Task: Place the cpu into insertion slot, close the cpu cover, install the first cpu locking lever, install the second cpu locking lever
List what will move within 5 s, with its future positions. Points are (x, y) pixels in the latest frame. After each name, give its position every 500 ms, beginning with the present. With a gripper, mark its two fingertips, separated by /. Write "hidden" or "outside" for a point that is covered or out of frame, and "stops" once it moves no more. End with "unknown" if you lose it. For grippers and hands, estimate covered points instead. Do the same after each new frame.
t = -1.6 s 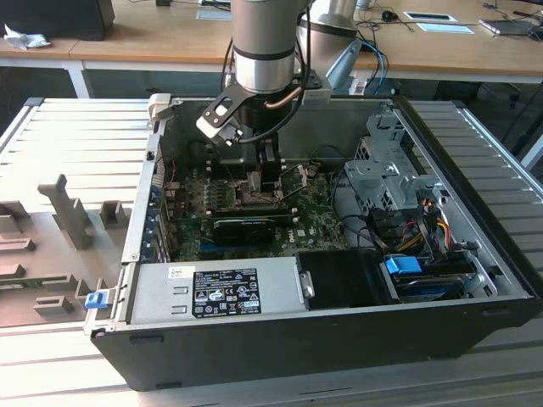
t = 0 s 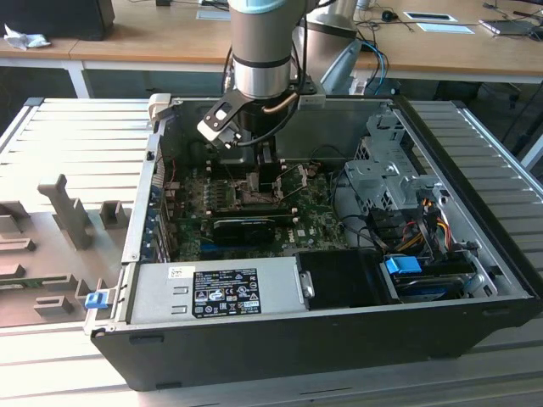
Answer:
square silver CPU: (265, 185) (263, 186) (261, 188) (259, 190) stops
gripper: (267, 199)/(263, 181) (263, 201)/(260, 184) (262, 206)/(259, 189) (261, 208)/(258, 191) (261, 209)/(258, 192) (261, 210)/(258, 190) (261, 207)/(258, 187) (260, 195)/(260, 195) stops

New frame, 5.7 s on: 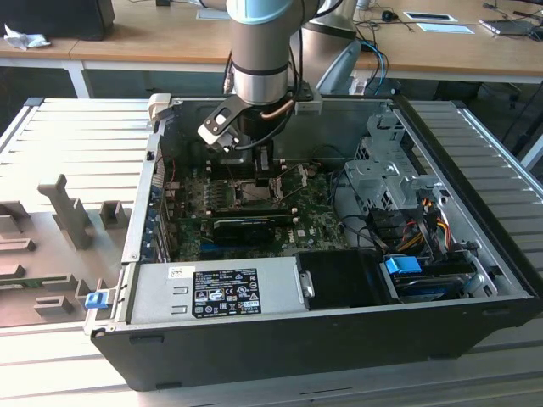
gripper: (264, 193)/(264, 193) (264, 192)/(264, 192) (264, 190)/(264, 190) (264, 189)/(264, 189) (266, 188)/(266, 188) (270, 188)/(270, 188) (271, 188)/(271, 187) (271, 186)/(271, 186) (277, 185)/(277, 184) (282, 183)/(282, 183) (285, 178)/(285, 178)

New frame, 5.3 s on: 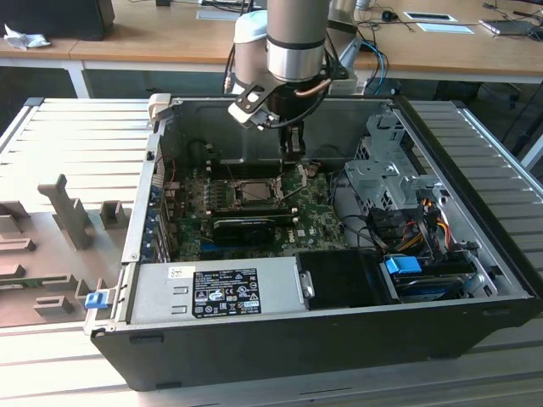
gripper: (291, 177)/(291, 177) (306, 177)/(306, 176) (314, 176)/(314, 176) (317, 176)/(317, 176) (321, 176)/(321, 176) (321, 180)/(321, 180) (319, 181)/(318, 180) (315, 181)/(315, 181) (313, 181)/(313, 181) (310, 181)/(310, 181) (307, 181)/(307, 181)

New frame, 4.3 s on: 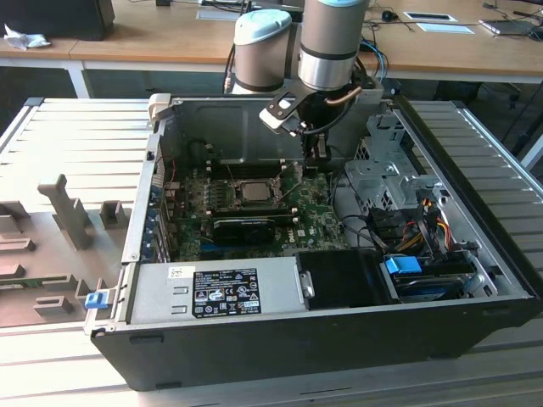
gripper: (311, 181)/(311, 181) (308, 181)/(308, 181) (304, 181)/(304, 181) (301, 182)/(301, 181) (299, 182)/(299, 182) stops

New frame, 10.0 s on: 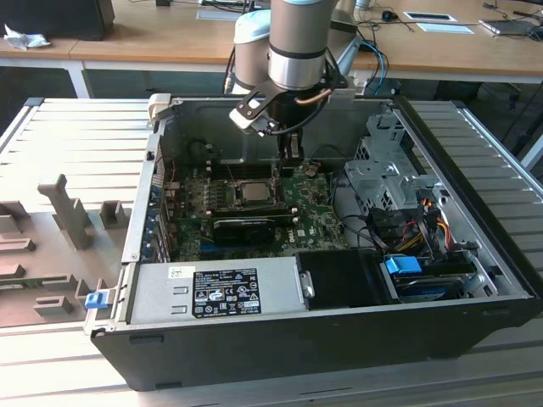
metal CPU cover frame: (274, 177) (263, 186) (256, 191) stops

